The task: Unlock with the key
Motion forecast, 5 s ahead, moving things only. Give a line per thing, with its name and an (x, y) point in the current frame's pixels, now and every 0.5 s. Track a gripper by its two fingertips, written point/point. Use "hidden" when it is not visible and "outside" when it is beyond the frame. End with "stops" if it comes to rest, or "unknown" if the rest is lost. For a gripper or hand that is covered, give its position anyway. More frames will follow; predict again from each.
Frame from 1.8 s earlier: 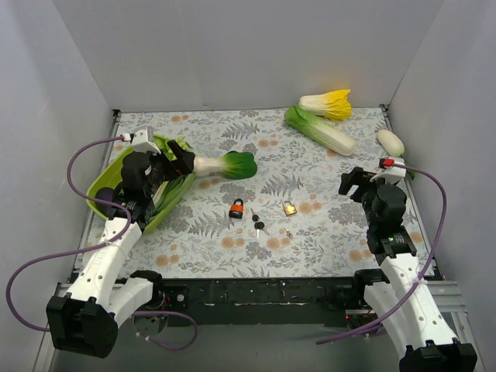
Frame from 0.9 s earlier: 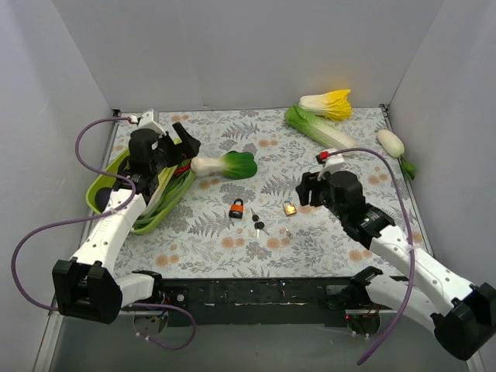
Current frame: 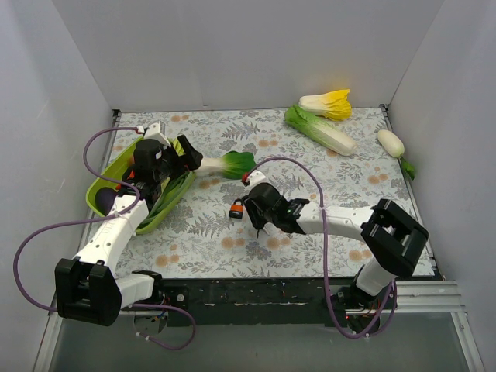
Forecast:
black-headed keys on a ring: (258, 223) (258, 223) (258, 223) (255, 216) (254, 209) (255, 204) (257, 202) (258, 202) (260, 202) (259, 205) (261, 216)
robot's left gripper: (178, 162)/(202, 154) (182, 162)/(205, 156) (183, 163)/(207, 156) (186, 159)/(210, 154) (216, 161)/(232, 169) (244, 185)/(250, 205) (253, 198)/(256, 213) (256, 205)/(257, 211) (256, 206)/(257, 208) (256, 209)/(257, 210) (256, 223)/(257, 224)
robot's right gripper: (250, 215)/(259, 210) (250, 219)/(257, 215) (254, 220)/(258, 218) (255, 217)/(255, 217) (254, 200)/(254, 200) (254, 195)/(254, 195) (256, 194)/(256, 194) (257, 193)/(257, 193) (259, 192)/(259, 192) (262, 200)/(271, 195) (265, 207)/(270, 199)

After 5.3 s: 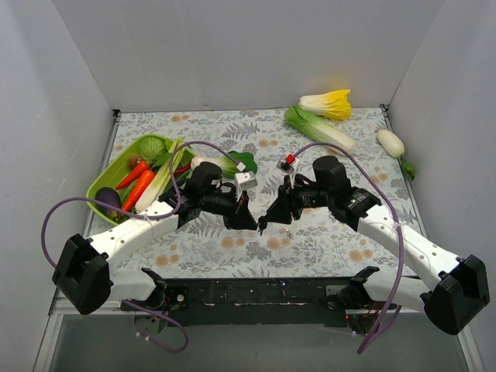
black-headed keys on a ring: (262, 224) (264, 226) (264, 230) (263, 234) (259, 226) (255, 213) (255, 211) (256, 211) (256, 214) (256, 219) (260, 245)
robot's left gripper: (257, 227)/(258, 228) (259, 230)/(259, 231) (259, 231)/(260, 233) (257, 224)/(260, 233) (234, 191)/(252, 208) (236, 195)/(248, 202) (249, 202)/(253, 206) (251, 204)/(252, 206) (252, 206)/(252, 207) (250, 215)/(251, 216) (250, 239)/(250, 240)
robot's right gripper: (263, 218)/(266, 212) (262, 224)/(264, 220) (262, 224)/(262, 222) (262, 229)/(262, 229) (260, 220)/(260, 220) (258, 203)/(258, 203) (259, 202)/(259, 202) (260, 202)/(260, 202) (259, 202)/(259, 202) (261, 218)/(265, 208) (263, 237)/(264, 224)

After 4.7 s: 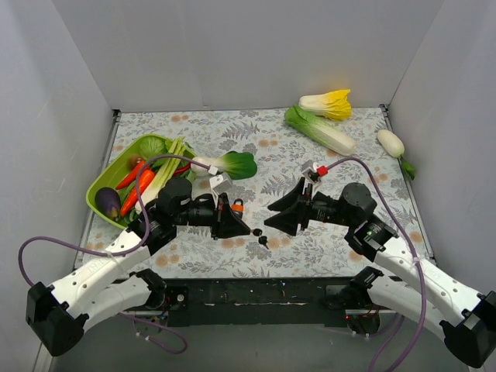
black-headed keys on a ring: (260, 237) (259, 252) (255, 253) (253, 255) (252, 254) (254, 243) (270, 222) (283, 214) (288, 216) (289, 219) (289, 222)
robot's left gripper: (250, 230)/(251, 231) (249, 244)/(249, 245) (247, 247)/(248, 248) (248, 246)/(248, 248) (248, 246)/(248, 247) (247, 225)/(253, 241) (236, 201)/(253, 214) (233, 196)/(255, 204) (230, 195)/(254, 203) (225, 205)/(246, 212) (224, 208)/(242, 215)
robot's right gripper: (264, 221)/(268, 208) (260, 249)/(259, 237) (255, 253)/(254, 244) (253, 253)/(253, 248) (252, 250)/(252, 250) (255, 242)/(255, 242) (268, 215)/(268, 215) (287, 210)/(287, 210) (291, 212)/(291, 212) (292, 216)/(292, 216) (291, 219)/(291, 219)

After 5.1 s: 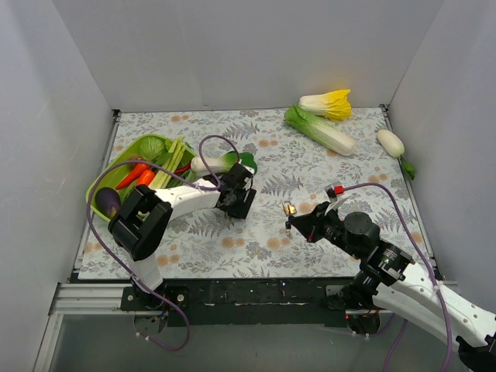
black-headed keys on a ring: (288, 222) (288, 224) (289, 223) (283, 226) (267, 224) (255, 213) (254, 208) (252, 204) (252, 201) (251, 199) (249, 198)
robot's left gripper: (224, 207)/(242, 215) (230, 209)/(242, 214) (240, 202)/(252, 205) (253, 180)/(264, 178) (244, 181)/(254, 177) stops
robot's right gripper: (291, 219)/(291, 219) (290, 221)/(290, 221) (291, 220)/(291, 220) (284, 225)/(284, 225) (267, 221)/(267, 221) (256, 210)/(256, 210) (255, 206)/(255, 206) (253, 201)/(253, 201) (253, 198)/(253, 198) (252, 196)/(252, 196) (252, 195)/(252, 195)

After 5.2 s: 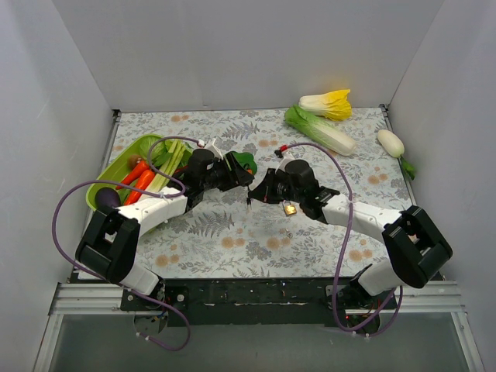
black-headed keys on a ring: (249, 197) (249, 195) (249, 194) (249, 193) (251, 191) (254, 188) (256, 188) (259, 195) (258, 194) (260, 193) (262, 192)
orange and black padlock: (248, 174) (248, 172) (246, 171) (247, 170) (249, 168) (251, 166) (253, 166) (257, 172) stops
robot's left gripper: (245, 181)/(254, 177) (245, 179)/(254, 176) (244, 178)/(253, 175) (244, 178)/(253, 175) (244, 177)/(254, 173) (248, 172)/(257, 169) (250, 171)/(259, 168) (255, 180)/(263, 176) stops
robot's right gripper: (250, 193)/(250, 193) (251, 191)/(251, 191) (250, 190)/(250, 190) (250, 190)/(250, 190) (251, 188)/(251, 188) (255, 183)/(255, 183) (256, 182)/(256, 182) (260, 191)/(260, 191) (260, 191)/(260, 191) (261, 189)/(261, 189) (263, 188)/(263, 188)

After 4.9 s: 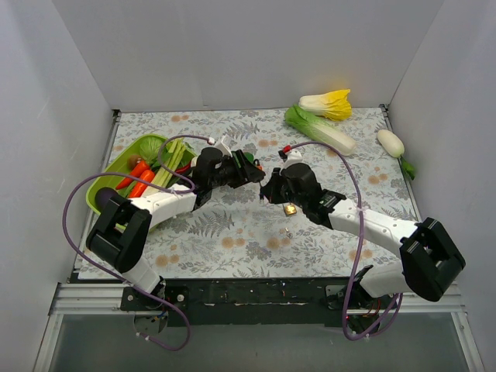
black-headed keys on a ring: (262, 192) (261, 192) (262, 188) (263, 184) (265, 180) (266, 176) (268, 181) (267, 195) (258, 219) (245, 242) (245, 245)
orange and black padlock: (259, 170) (258, 169) (258, 165) (260, 161) (262, 157) (265, 154) (268, 158) (270, 172) (266, 197) (258, 223) (257, 224)
robot's left gripper: (257, 179)/(265, 175) (256, 178)/(264, 174) (257, 175)/(265, 171) (259, 172)/(267, 169) (260, 170)/(268, 168) (267, 162)/(273, 163) (271, 163)/(276, 166) (270, 175)/(278, 177) (266, 202)/(269, 209) (261, 225)/(256, 233) (260, 227)/(255, 235)
robot's right gripper: (263, 188)/(263, 188) (262, 187)/(262, 187) (263, 182)/(263, 182) (263, 176)/(263, 176) (264, 175)/(264, 175) (268, 169)/(268, 169) (271, 172)/(271, 172) (273, 181)/(285, 178) (284, 165)/(299, 157) (265, 203)/(270, 185) (264, 220)/(264, 202)

